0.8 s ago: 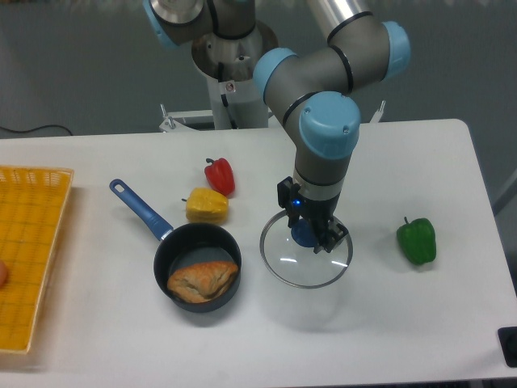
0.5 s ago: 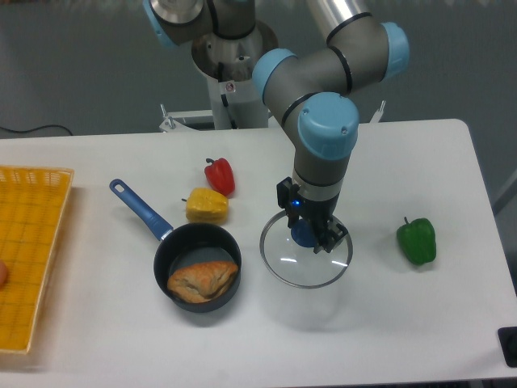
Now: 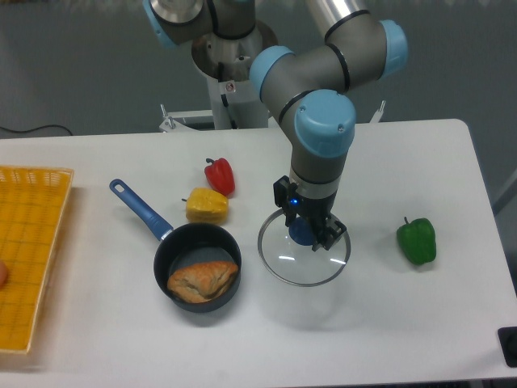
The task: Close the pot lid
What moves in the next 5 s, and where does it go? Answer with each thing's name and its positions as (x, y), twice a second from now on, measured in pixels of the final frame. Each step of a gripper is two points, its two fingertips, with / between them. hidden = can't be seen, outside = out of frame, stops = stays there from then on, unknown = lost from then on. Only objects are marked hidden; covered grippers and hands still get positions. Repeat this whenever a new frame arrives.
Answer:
glass lid with blue knob: (304, 247) (284, 243) (256, 245) (233, 249) (214, 252) (204, 254) (201, 256) (200, 258) (199, 260) stops
gripper: (314, 244)/(295, 226) (295, 240)/(274, 224) (263, 244)/(243, 230) (234, 250)/(214, 237) (220, 250)/(199, 237) (210, 255)/(189, 242) (209, 255)/(188, 242) (205, 259)/(184, 245) (205, 260)/(184, 247) (206, 263)/(183, 249) (210, 264)/(180, 246)

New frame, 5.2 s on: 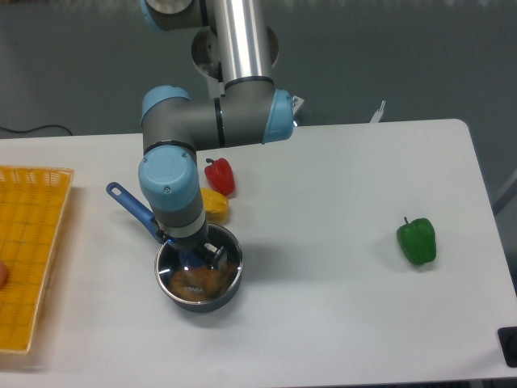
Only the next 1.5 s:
gripper: (210, 264)/(180, 246) (216, 263)/(178, 240) (251, 255)/(220, 221) (335, 227)/(308, 190)

